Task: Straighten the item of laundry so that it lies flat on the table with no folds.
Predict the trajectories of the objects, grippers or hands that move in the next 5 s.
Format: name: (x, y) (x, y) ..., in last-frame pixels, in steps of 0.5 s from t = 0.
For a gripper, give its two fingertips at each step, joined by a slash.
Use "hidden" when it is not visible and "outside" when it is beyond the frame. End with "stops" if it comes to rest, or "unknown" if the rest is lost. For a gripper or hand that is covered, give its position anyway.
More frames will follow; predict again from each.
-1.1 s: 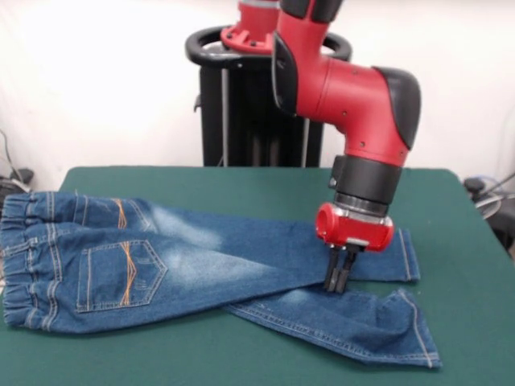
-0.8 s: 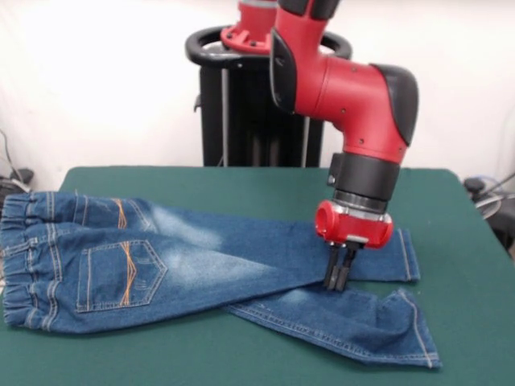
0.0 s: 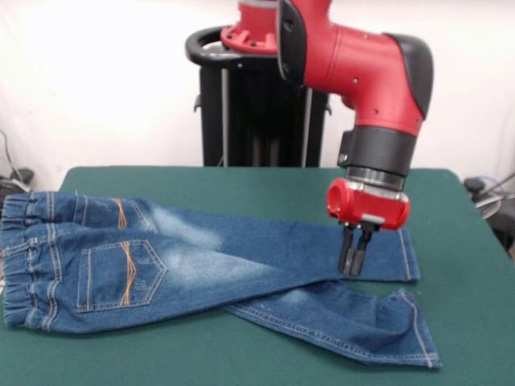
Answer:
gripper: (351, 274)/(351, 274) (350, 259)/(350, 259) (358, 267)/(358, 267) (376, 280)/(376, 280) (408, 284)/(408, 284) (433, 282)/(433, 282) (436, 292)/(436, 292) (433, 305)/(433, 305) (434, 303)/(434, 303) (430, 326)/(430, 326) (434, 355)/(434, 355)

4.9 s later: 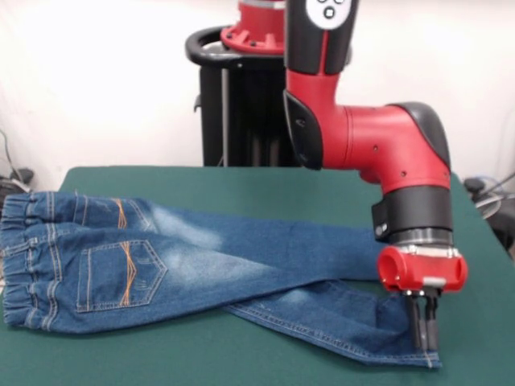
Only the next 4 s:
gripper: (432, 350)/(432, 350) (437, 365)/(437, 365) (427, 370)/(427, 370) (432, 377)/(432, 377) (432, 377)/(432, 377) (426, 374)/(426, 374) (417, 367)/(417, 367) (428, 358)/(428, 358) (412, 343)/(412, 343)

